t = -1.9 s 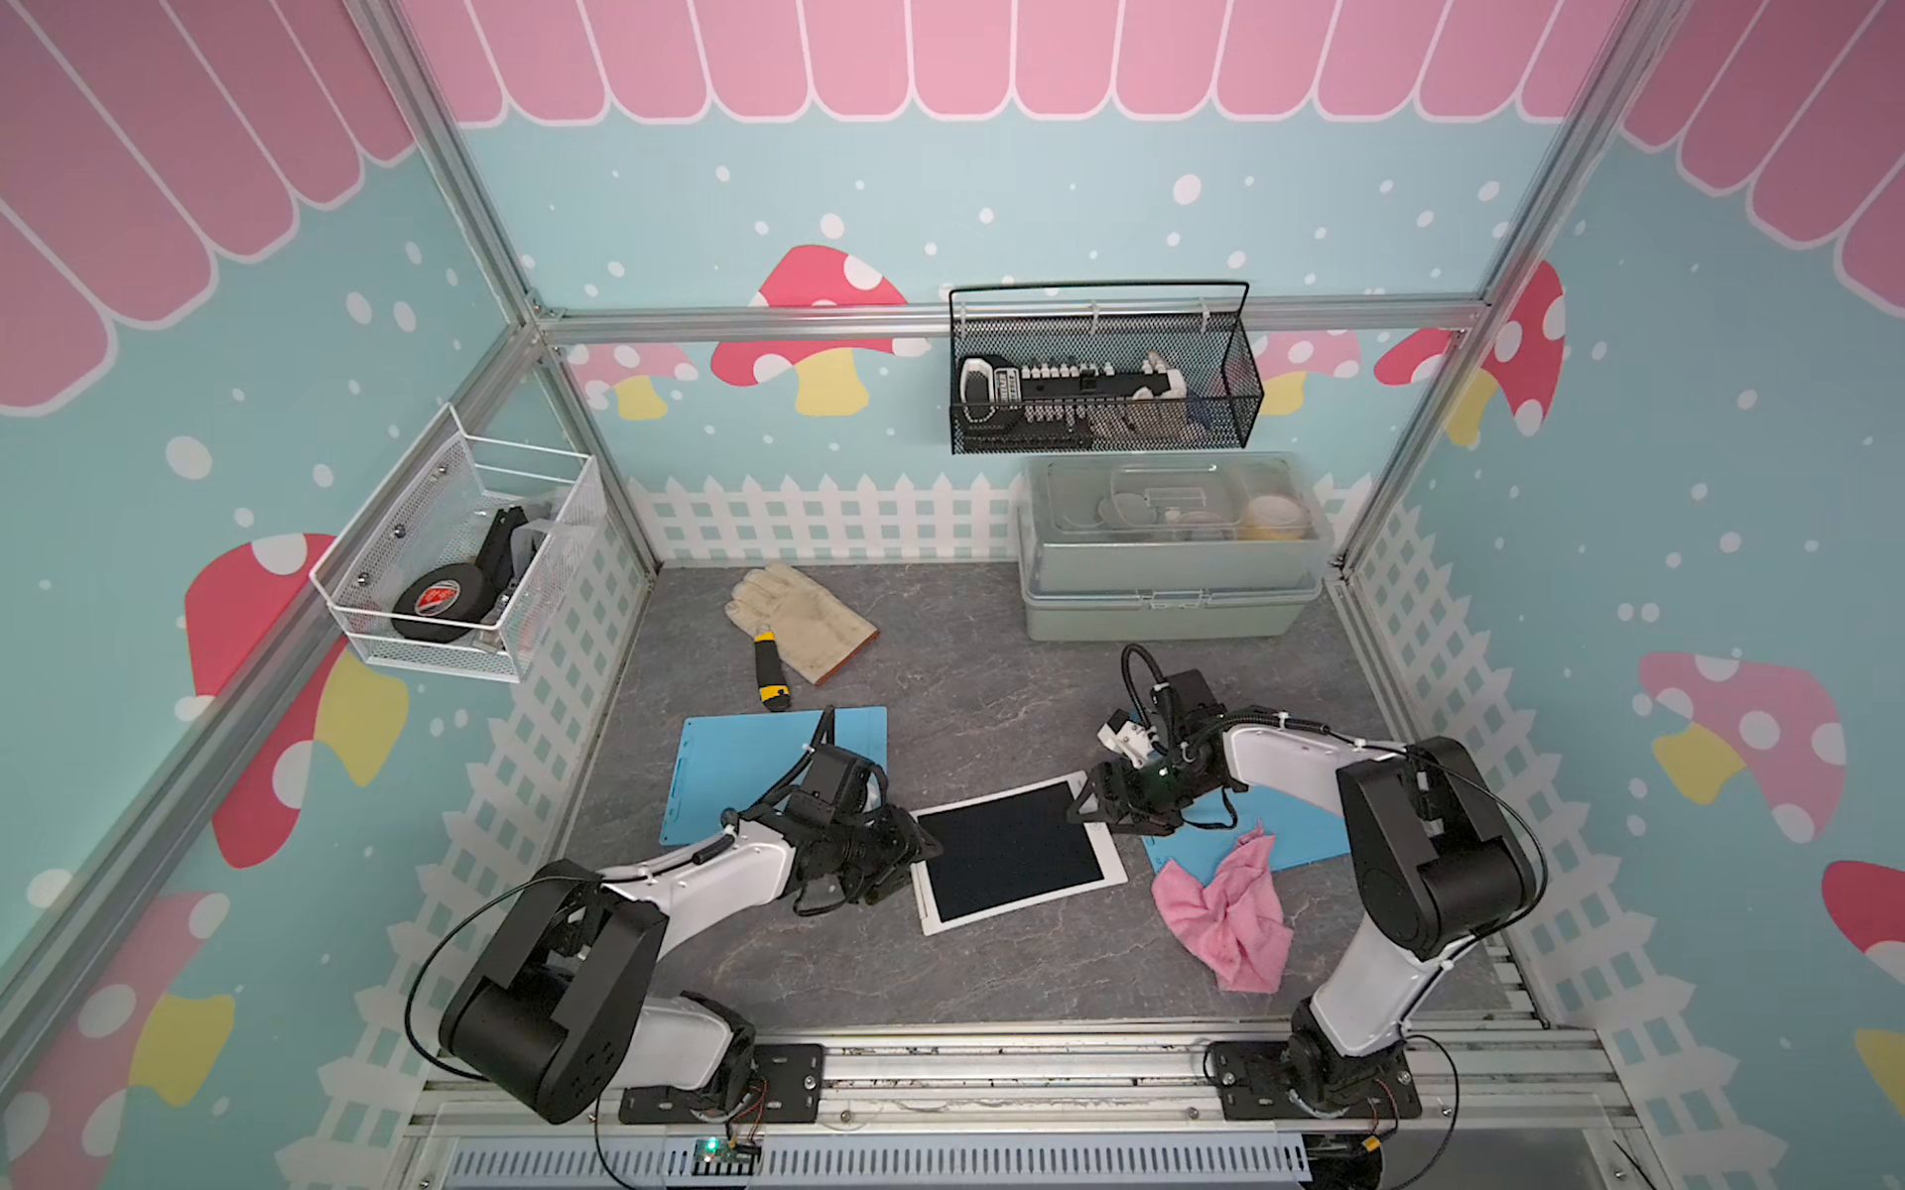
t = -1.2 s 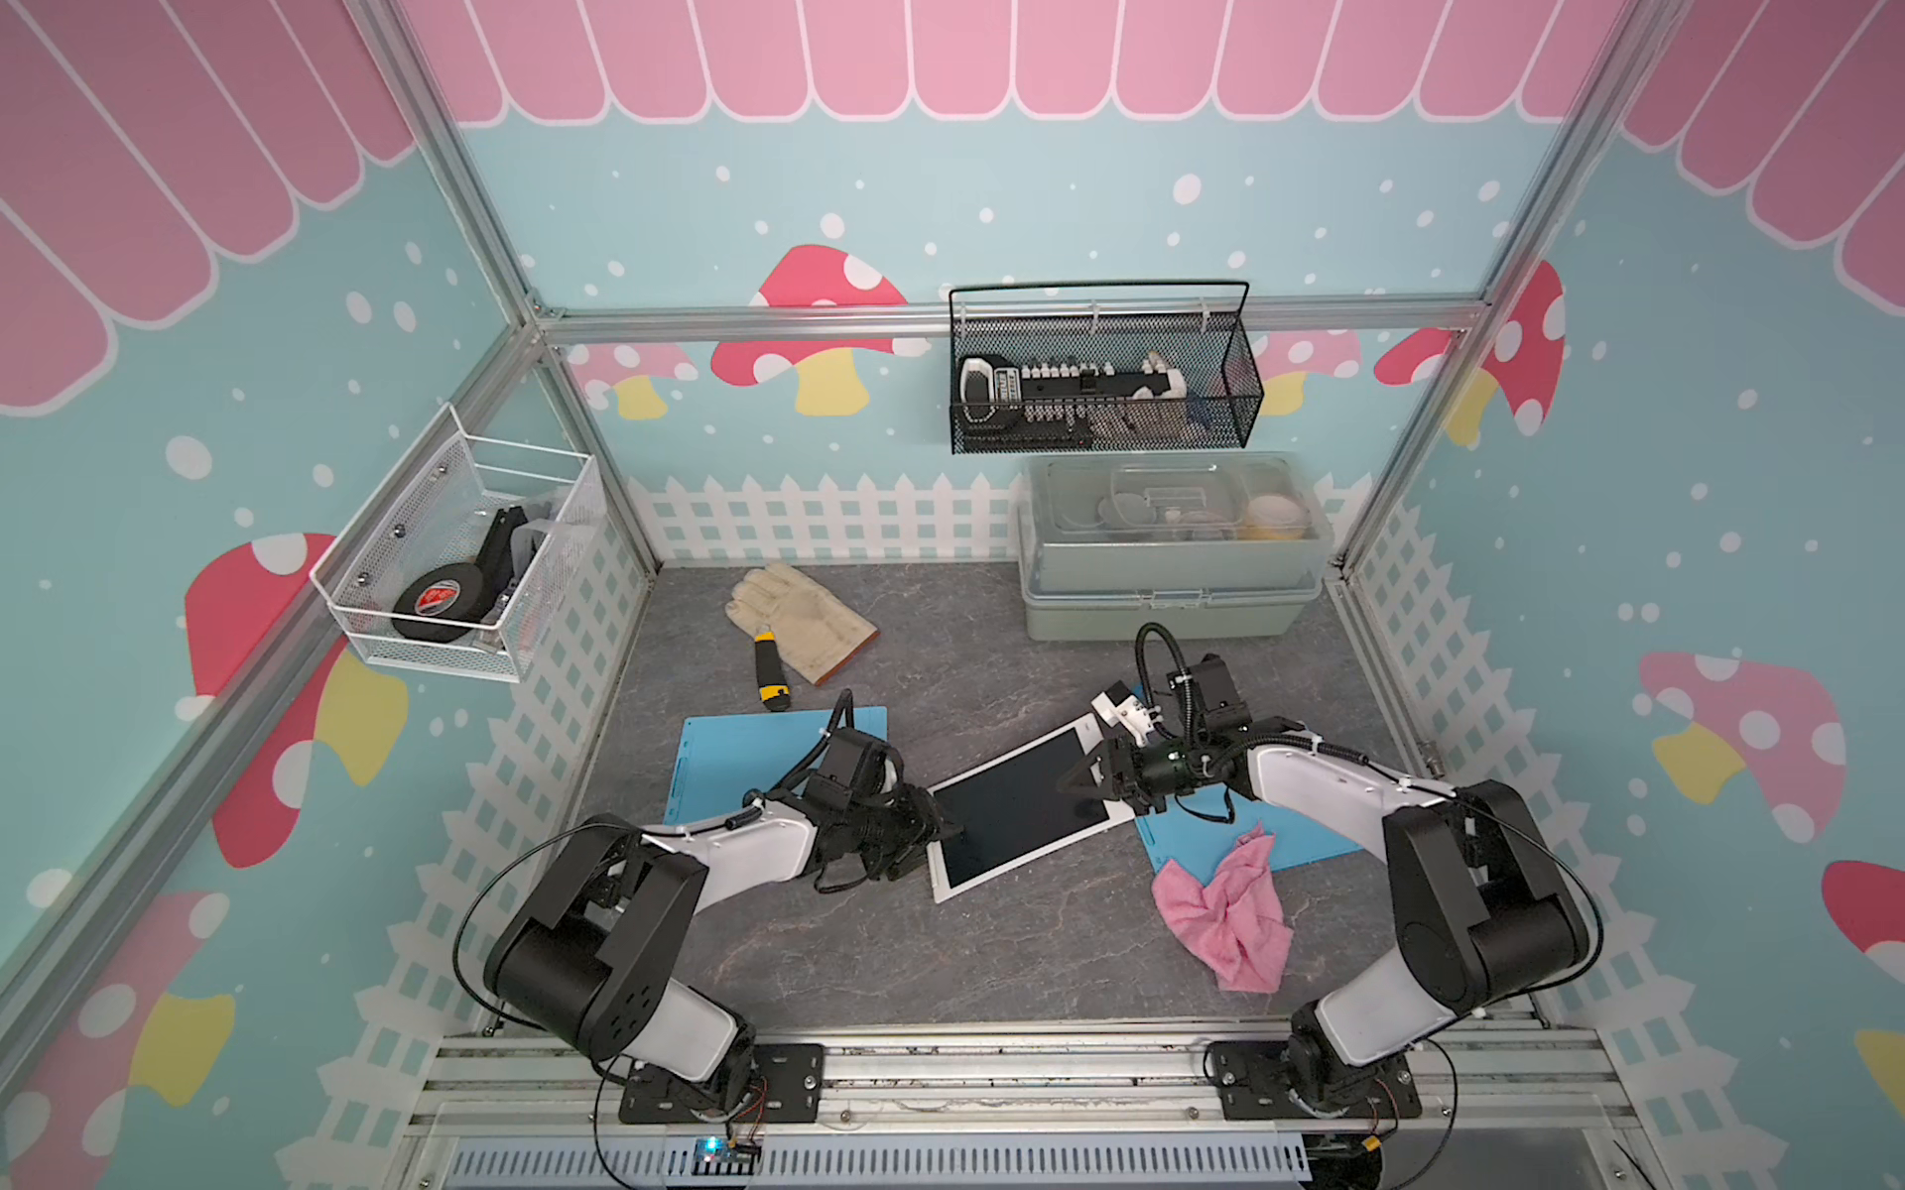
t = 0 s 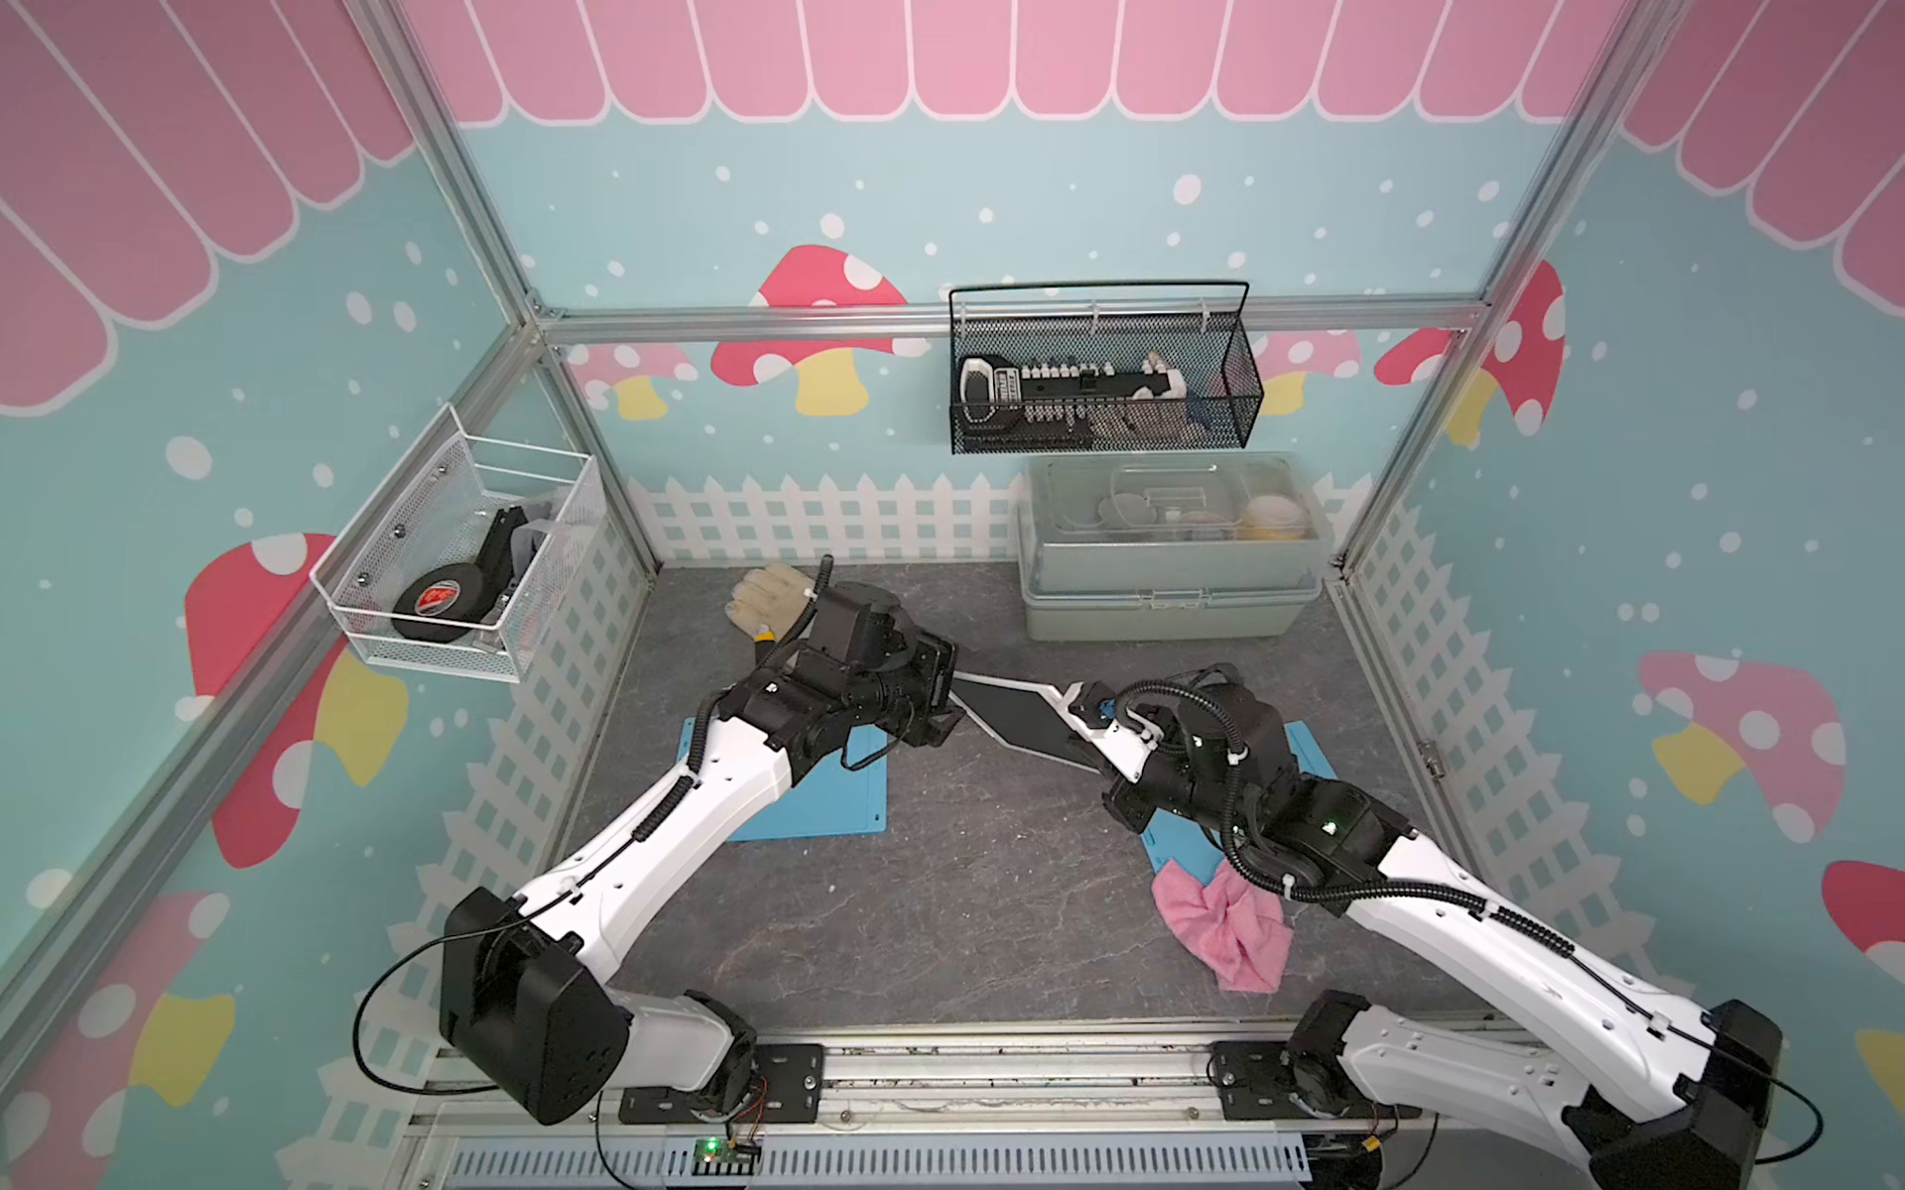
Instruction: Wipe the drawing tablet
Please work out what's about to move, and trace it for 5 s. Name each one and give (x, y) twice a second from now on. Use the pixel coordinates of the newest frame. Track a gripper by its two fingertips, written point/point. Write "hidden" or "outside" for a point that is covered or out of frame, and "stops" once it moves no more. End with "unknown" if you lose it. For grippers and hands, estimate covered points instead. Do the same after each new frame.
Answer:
white drawing tablet: (1030, 723) (1002, 712) (974, 634) (959, 595) (979, 597) (983, 614) (1000, 771) (981, 891) (973, 900) stops
robot's left gripper: (965, 706)/(977, 652) (973, 705)/(973, 704) (918, 607)/(918, 607) (916, 578)/(916, 577) (937, 582)/(937, 582) (933, 641)/(922, 598) (834, 759)/(868, 708) (839, 861)/(886, 822) (839, 888)/(885, 851) (849, 937)/(894, 905) (852, 954)/(899, 924)
robot's right gripper: (1068, 741)/(1070, 739) (1041, 746)/(1049, 726) (1066, 645)/(1141, 602) (1022, 650)/(1047, 674) (1008, 617)/(1013, 630) (1032, 598)/(1032, 600) (1042, 797)/(1043, 797) (1014, 863)/(1015, 864) (1026, 859)/(1051, 871) (1173, 814)/(1240, 834) (1193, 922)/(1240, 940)

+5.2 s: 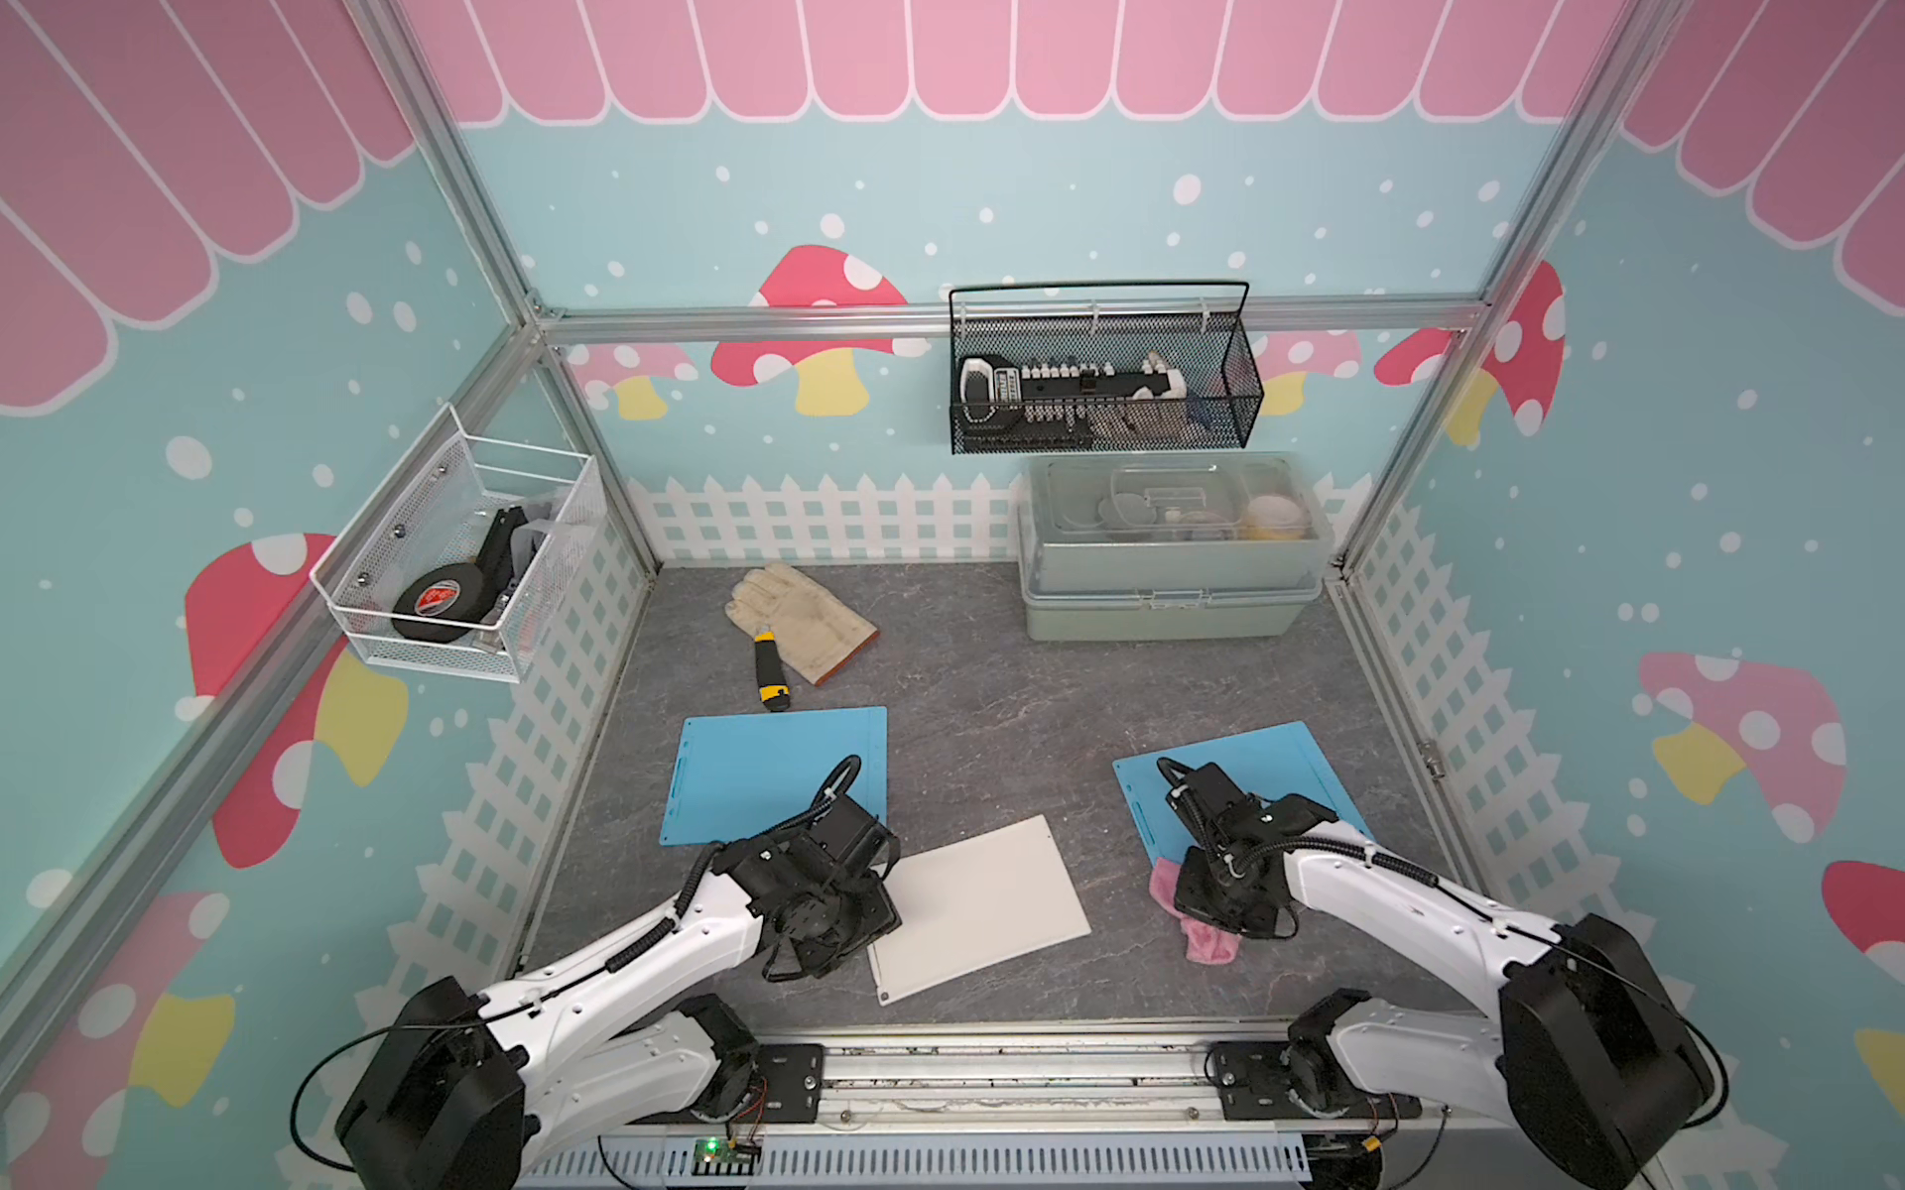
pink cloth: (1202, 901) (1052, 857) (992, 829) (1040, 822) (1050, 818) (1060, 823) (1012, 827) (944, 858) (973, 863) (1013, 889) (1007, 907)
robot's left gripper: (851, 948)/(892, 921) (858, 946)/(880, 932) (860, 944)/(877, 931) (861, 942)/(877, 931) (868, 935)/(882, 925) (877, 926)/(890, 916) (880, 923)/(892, 913) (882, 921)/(893, 912) (886, 918)/(896, 909) stops
robot's right gripper: (1204, 910)/(1207, 911) (1057, 833)/(1060, 832) (1006, 842)/(1009, 841) (964, 850)/(966, 849) (1015, 858)/(1017, 857) (1057, 849)/(1059, 848) (1063, 835)/(1065, 834) (1000, 838)/(1003, 837) (989, 871)/(992, 870) (1086, 915)/(1089, 914) (1037, 910)/(1040, 909)

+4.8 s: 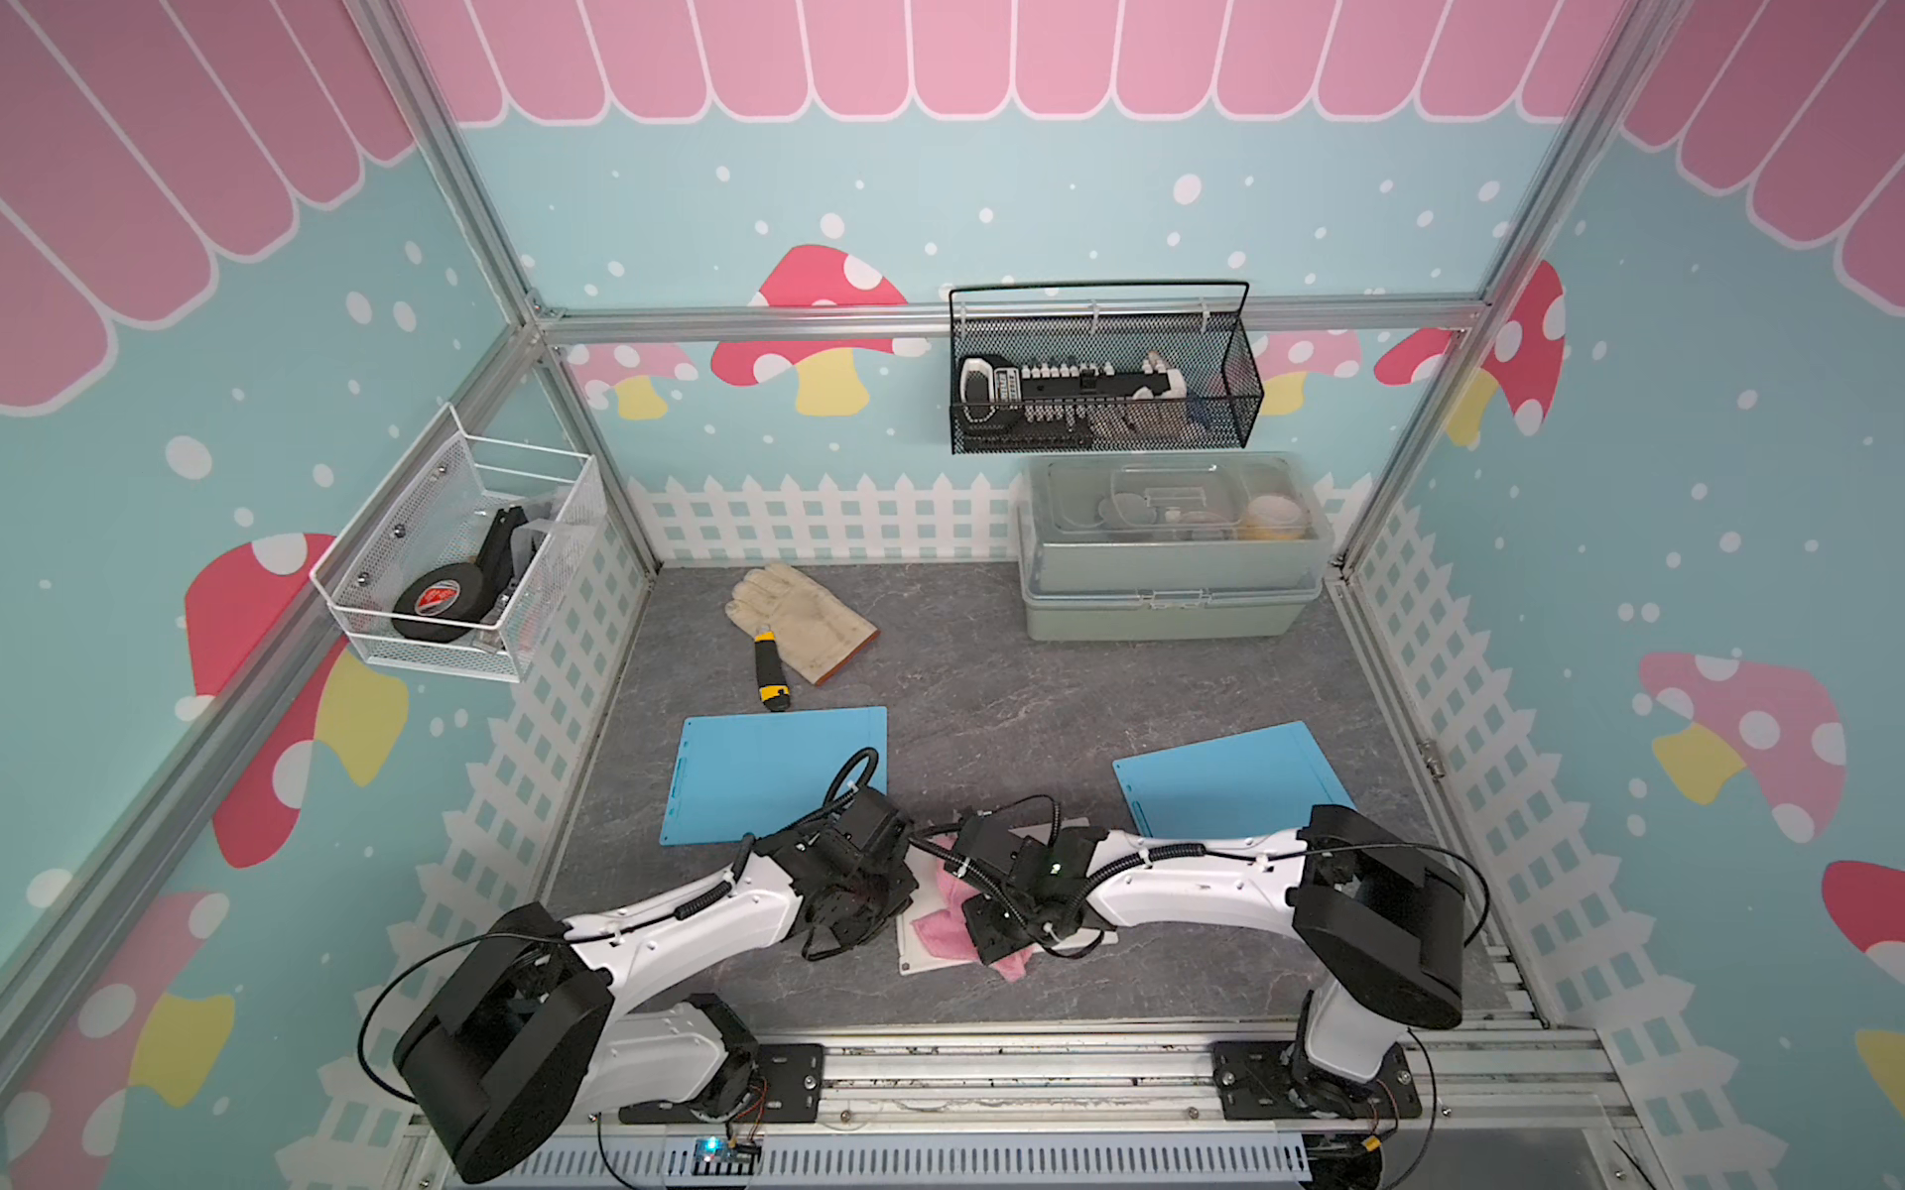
white drawing tablet: (1003, 895) (1006, 890) (1008, 885) (1018, 881) (1018, 881) (1027, 874) (1051, 860) stops
pink cloth: (970, 919) (1063, 890) (974, 863) (995, 838) (997, 836) (933, 822) (963, 810) (1002, 798) (996, 831) (990, 863) (982, 891)
robot's left gripper: (894, 912)/(903, 903) (894, 911)/(904, 901) (888, 914)/(899, 903) (868, 947)/(895, 927) (914, 940)/(939, 924) (921, 937)/(935, 927) (925, 933)/(938, 924) (923, 907)/(949, 889) (938, 847)/(963, 833) stops
robot's right gripper: (987, 930)/(989, 929) (1075, 919)/(1078, 918) (943, 885)/(945, 885) (1014, 831)/(1016, 831) (1006, 849)/(1009, 848) (924, 860)/(927, 860) (920, 852)/(922, 851) (1023, 804)/(1025, 804) (1076, 848)/(1078, 848) (992, 879)/(994, 878) (964, 893)/(967, 892)

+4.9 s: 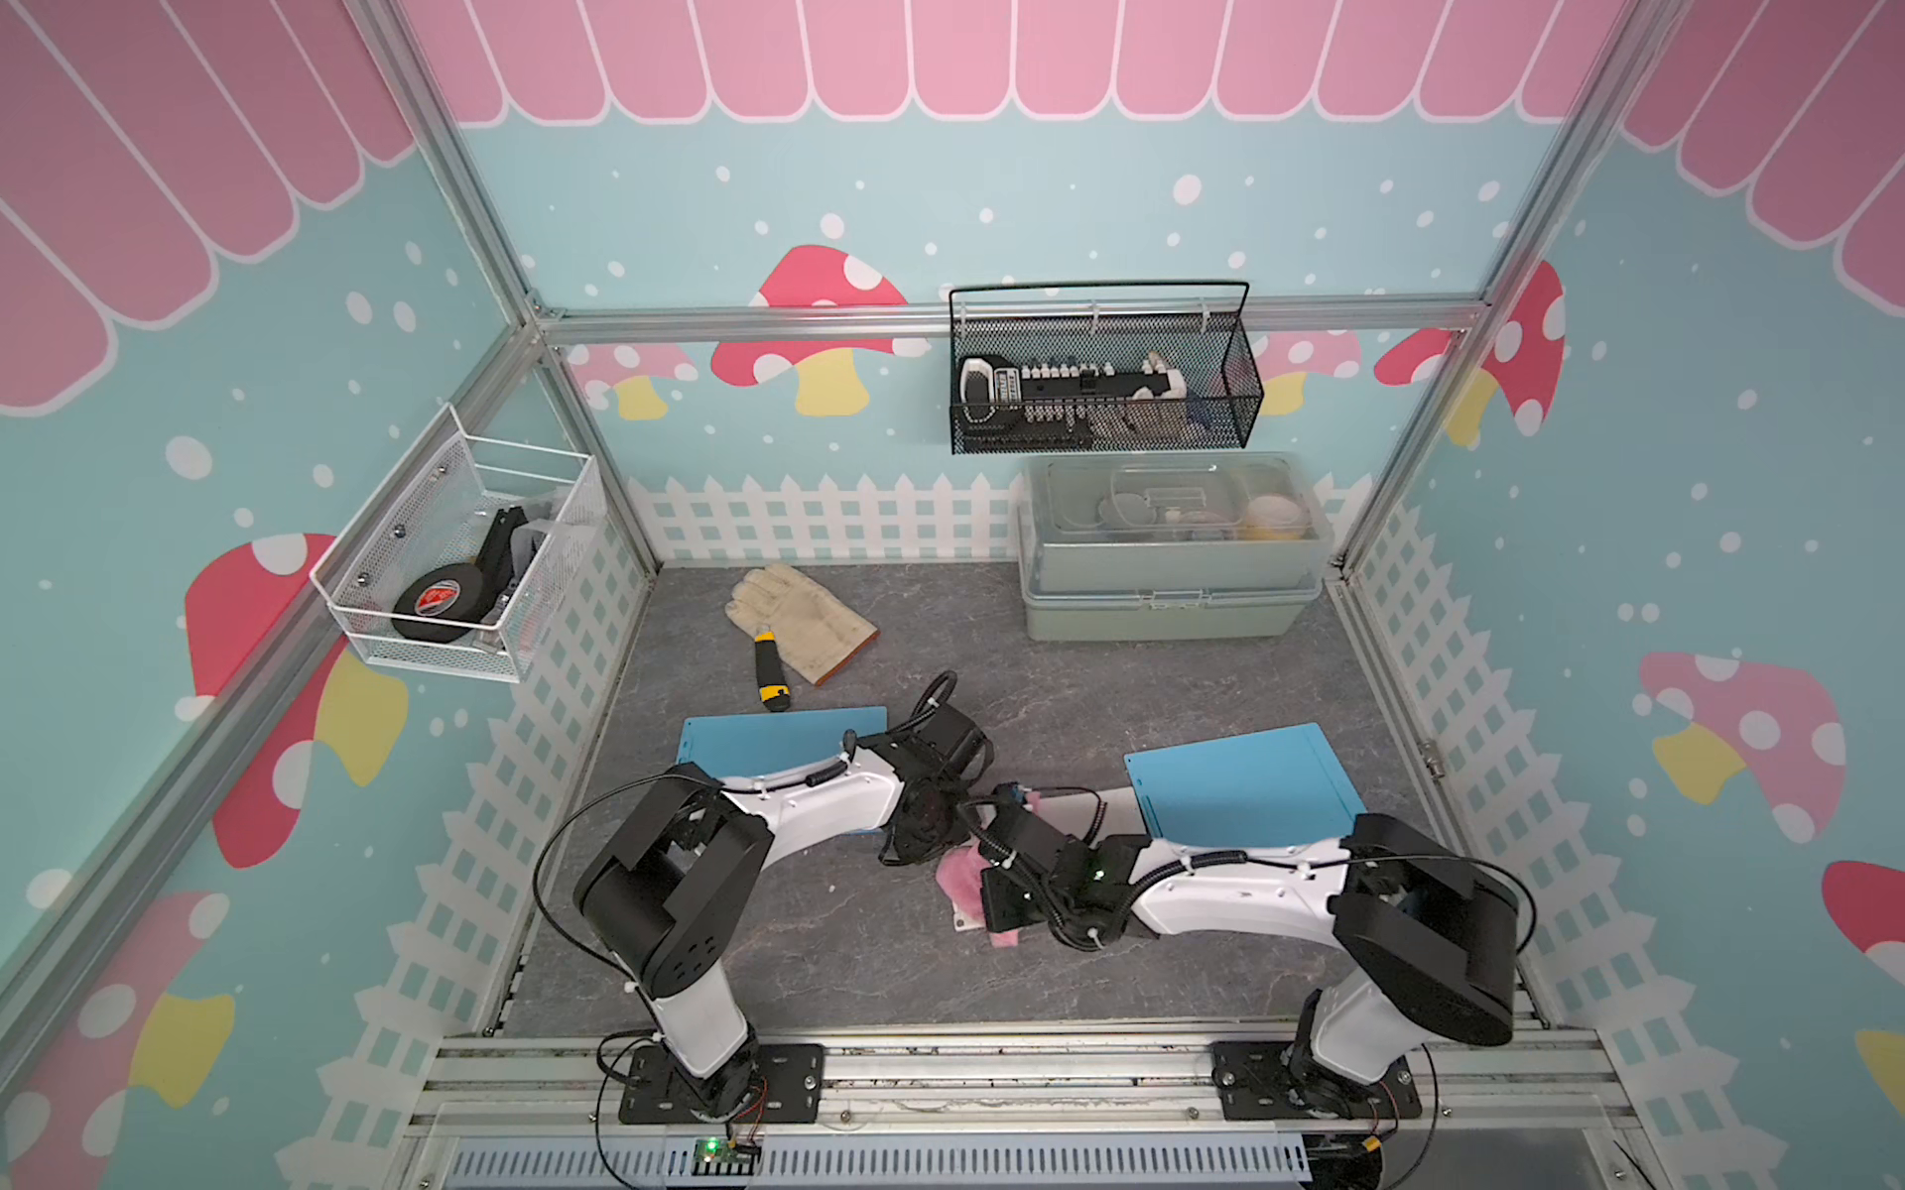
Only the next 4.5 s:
pink cloth: (985, 890) (970, 897) (992, 850) (1069, 720) (1077, 705) stops
robot's left gripper: (948, 843)/(958, 837) (948, 843)/(957, 837) (949, 841)/(957, 836) (925, 825)/(957, 809) (883, 793)/(924, 764) (792, 801)/(851, 747) (670, 822)/(753, 787) (669, 786)/(743, 753) (703, 739)/(773, 717) (709, 722)/(780, 702)
robot's right gripper: (986, 893)/(988, 892) (1018, 893)/(1020, 893) (1036, 888)/(1038, 888) (1066, 723)/(1068, 724) (1073, 676)/(1117, 695) (1184, 676)/(1266, 689) (1245, 776)/(1330, 778) (1235, 744)/(1313, 747) (1244, 728)/(1320, 735) (1245, 723)/(1322, 730)

